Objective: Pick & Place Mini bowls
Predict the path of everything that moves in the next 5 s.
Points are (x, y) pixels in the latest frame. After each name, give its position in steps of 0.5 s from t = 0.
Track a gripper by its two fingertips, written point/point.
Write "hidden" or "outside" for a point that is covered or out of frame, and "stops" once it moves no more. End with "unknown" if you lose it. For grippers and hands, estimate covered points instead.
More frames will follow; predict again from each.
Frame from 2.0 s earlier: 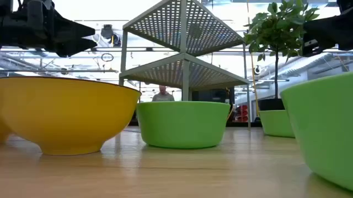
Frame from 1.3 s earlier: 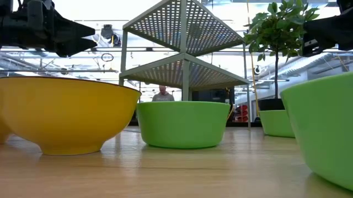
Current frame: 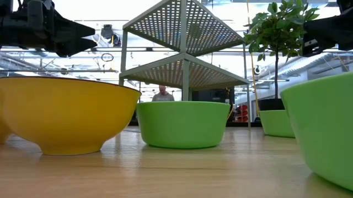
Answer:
robot's right gripper: (315, 18)/(315, 18) (315, 18)/(315, 18) (315, 18)/(315, 18) (315, 18)/(315, 18) (315, 17)/(315, 17) (313, 17)/(313, 17) (300, 38)/(300, 38) outside outside/(261, 1) (307, 67)/(314, 71) (308, 104)/(315, 107)

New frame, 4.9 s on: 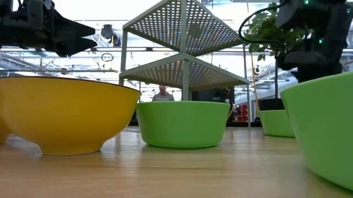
small green bowl: (288, 124) (288, 124) (287, 120) (280, 84) (256, 7) hidden hidden (207, 25) (207, 28) stops
robot's right gripper: (310, 101)/(317, 104) (315, 111)/(323, 113) (321, 112)/(322, 112) (291, 72)/(291, 72) outside outside (213, 5)/(213, 5) (222, 24)/(222, 24) (221, 26)/(224, 28) outside outside

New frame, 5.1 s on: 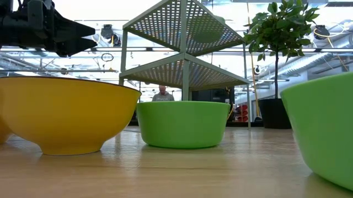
small green bowl: (183, 124) (183, 124) (183, 124) (183, 124) (183, 124) (178, 116) (170, 110) (154, 119) (147, 123) (140, 122) (129, 122)
robot's left gripper: (98, 41)/(94, 28) (98, 40)/(94, 28) (90, 26)/outside (103, 33)/outside (144, 64)/(144, 34) (141, 118)/(149, 99) (131, 134)/(140, 122) (113, 141)/(124, 131) (106, 143)/(122, 137) (105, 144)/(114, 139) (111, 140)/(114, 139)

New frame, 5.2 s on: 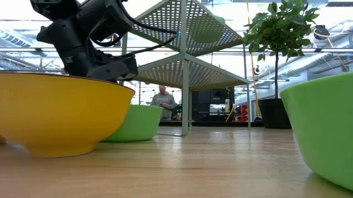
small green bowl: (125, 123) (126, 105) (125, 70) (121, 8) hidden hidden hidden hidden hidden hidden hidden
yellow bowl with dark rim: (59, 113) (51, 112) (45, 112) stops
robot's left gripper: (111, 141)/(113, 140) (137, 117)/(137, 118) (139, 69)/(139, 70) outside outside outside outside outside outside stops

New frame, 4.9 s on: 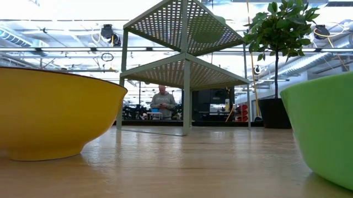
robot's left gripper: outside outside outside outside outside outside outside outside outside outside (160, 1)/(159, 0)

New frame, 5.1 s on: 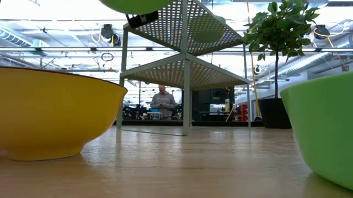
small green bowl: (135, 0) (128, 0) (120, 0) (142, 3) hidden hidden hidden hidden hidden hidden hidden
robot's left gripper: (149, 5)/(149, 5) outside (148, 7)/(148, 7) (177, 16)/(175, 11) outside outside outside outside outside outside outside

